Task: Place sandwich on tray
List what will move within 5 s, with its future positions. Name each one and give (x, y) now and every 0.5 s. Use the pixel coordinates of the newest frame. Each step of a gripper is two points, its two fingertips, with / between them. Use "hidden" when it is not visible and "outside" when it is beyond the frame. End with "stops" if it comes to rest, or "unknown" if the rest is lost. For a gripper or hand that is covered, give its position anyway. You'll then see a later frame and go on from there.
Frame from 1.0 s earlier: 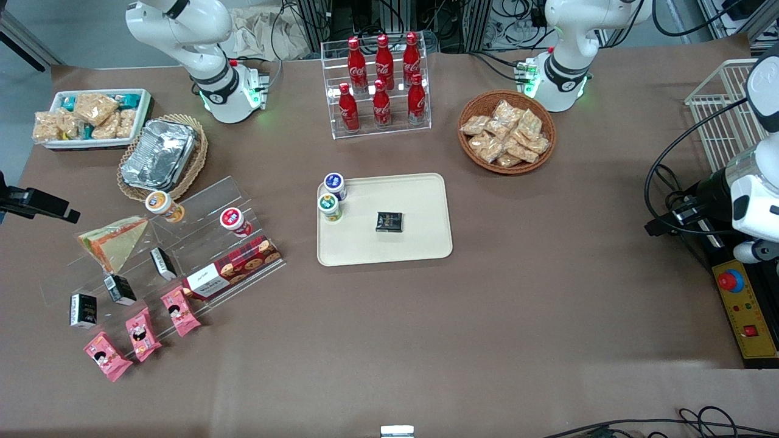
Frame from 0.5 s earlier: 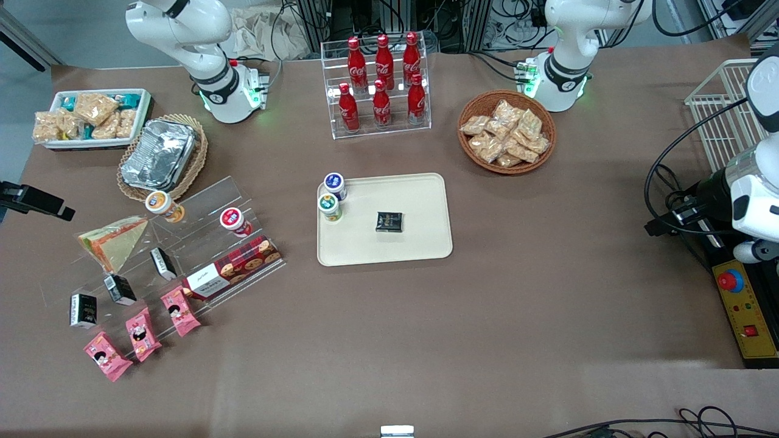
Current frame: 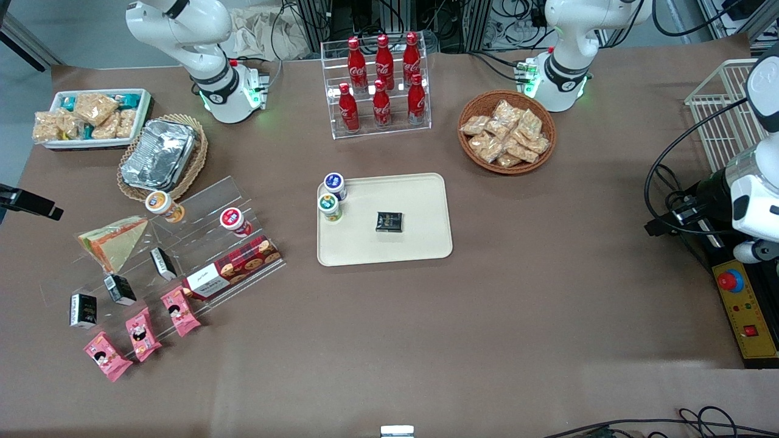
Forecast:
wrapped triangular sandwich: (113, 242) (113, 242) (113, 242) (113, 242) (113, 242) (99, 248) (132, 242) (222, 235) (313, 240) (359, 251) (379, 247)
black robot gripper: (63, 212)/(60, 219) (59, 219)/(55, 226) (96, 234)/(91, 242) (124, 231)/(120, 238) (136, 232)/(131, 240) (119, 234)/(114, 243) (147, 211)/(139, 225) (229, 207)/(219, 222) (316, 223)/(305, 237) (360, 242)/(351, 253) (378, 241)/(373, 252)

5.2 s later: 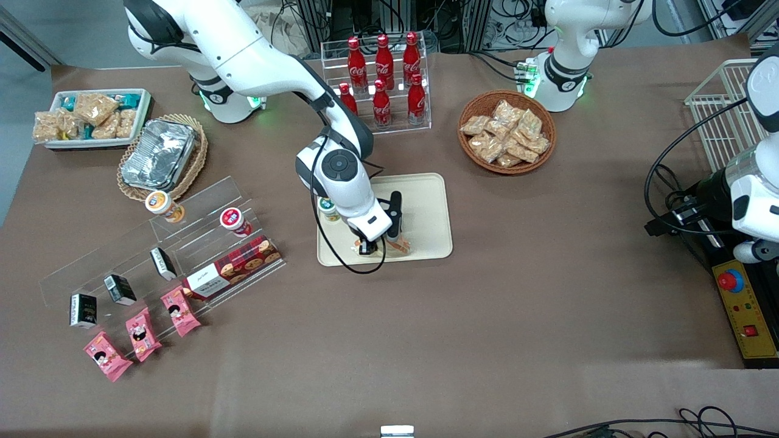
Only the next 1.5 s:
black robot gripper: (382, 237)/(379, 249) (383, 236)/(381, 248) (358, 230)/(350, 242) (329, 223)/(315, 236)

